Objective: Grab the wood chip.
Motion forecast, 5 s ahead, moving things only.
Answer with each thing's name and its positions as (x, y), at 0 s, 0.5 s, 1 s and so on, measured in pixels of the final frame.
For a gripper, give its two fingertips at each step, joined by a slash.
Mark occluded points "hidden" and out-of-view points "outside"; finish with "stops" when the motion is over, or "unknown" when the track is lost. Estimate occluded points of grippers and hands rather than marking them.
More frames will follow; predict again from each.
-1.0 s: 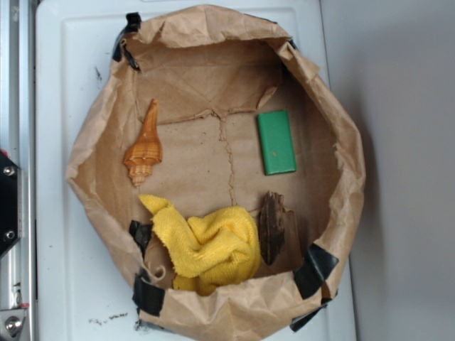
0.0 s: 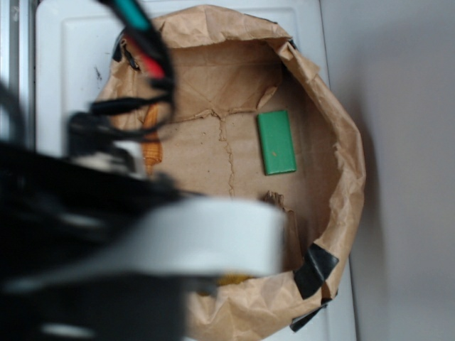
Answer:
brown paper bag: (217, 174) (217, 174) (217, 174) (217, 174) (217, 174) (219, 173) (225, 174) (232, 179) (236, 183) (231, 184) (228, 182)
robot's right gripper: (127, 178)/(141, 287) (225, 144)/(258, 222) (224, 141)/(258, 218) (226, 147)/(259, 216) (224, 135)/(254, 194) (240, 174)/(270, 231) (254, 192)/(290, 249) (262, 203)/(304, 256) (274, 209)/(313, 259) (267, 206)/(298, 246) (267, 206)/(289, 234)

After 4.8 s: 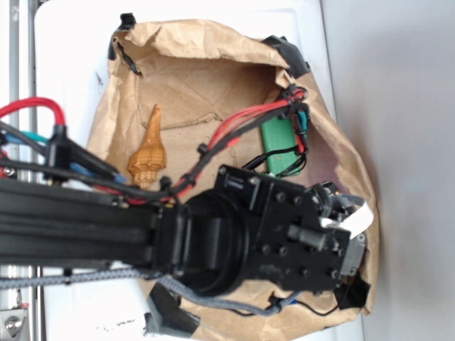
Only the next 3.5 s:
yellow cloth: (210, 250) (209, 250) (208, 249) (208, 249) (209, 250) (208, 251) (205, 249) (192, 234)
brown paper bag: (230, 183) (225, 179) (224, 177) (227, 178) (227, 181) (227, 181) (223, 179) (222, 178)
robot's right gripper: (266, 207)/(293, 241) (265, 205)/(286, 231) (244, 195)/(288, 242) (248, 203)/(298, 248) (248, 213)/(293, 256) (256, 223)/(286, 256) (251, 224)/(278, 254) (236, 194)/(264, 231)

